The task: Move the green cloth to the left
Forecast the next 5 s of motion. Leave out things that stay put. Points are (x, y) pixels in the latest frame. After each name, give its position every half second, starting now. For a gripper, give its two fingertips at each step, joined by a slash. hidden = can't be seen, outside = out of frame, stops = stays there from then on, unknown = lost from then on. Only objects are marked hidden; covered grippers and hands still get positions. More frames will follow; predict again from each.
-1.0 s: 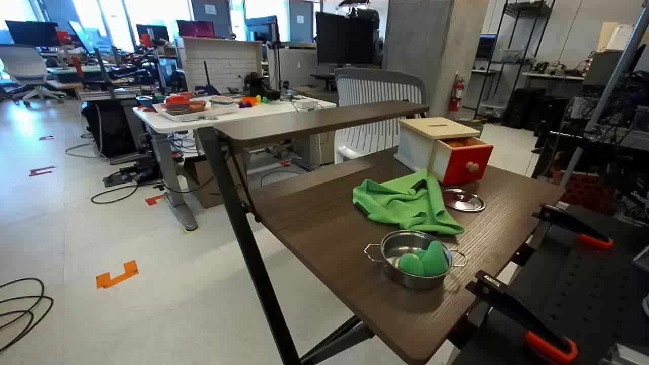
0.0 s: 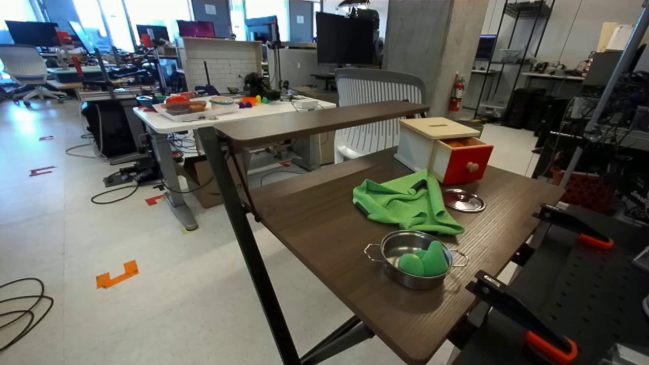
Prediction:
green cloth: (408, 204) (408, 204) (408, 204) (408, 204) (408, 204) (408, 204) (408, 204) (408, 204) (400, 201) (381, 193) (360, 192)
gripper: outside outside (459, 66)/(428, 57) (452, 97)/(421, 93) (448, 107)/(415, 108) (432, 134)/(399, 139) (432, 155)/(401, 162) (429, 179)/(399, 187) (417, 192)/(387, 201) (388, 183)/(359, 191) (366, 179)/(337, 190)

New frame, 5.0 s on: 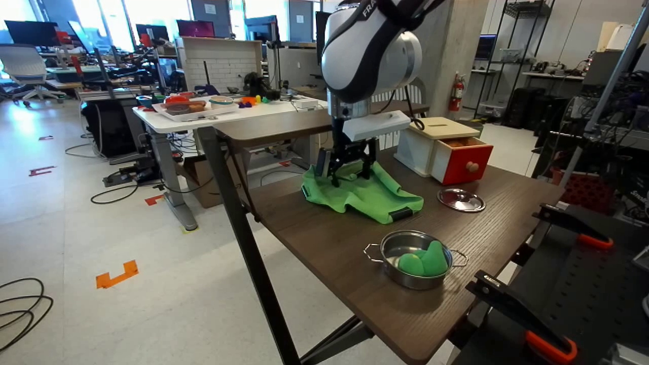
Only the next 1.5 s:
green cloth: (360, 192) (345, 199) (346, 209) (348, 210)
gripper: (366, 179)/(337, 190) (349, 186)/(321, 202) (349, 196)/(322, 217) (358, 173)/(330, 192)

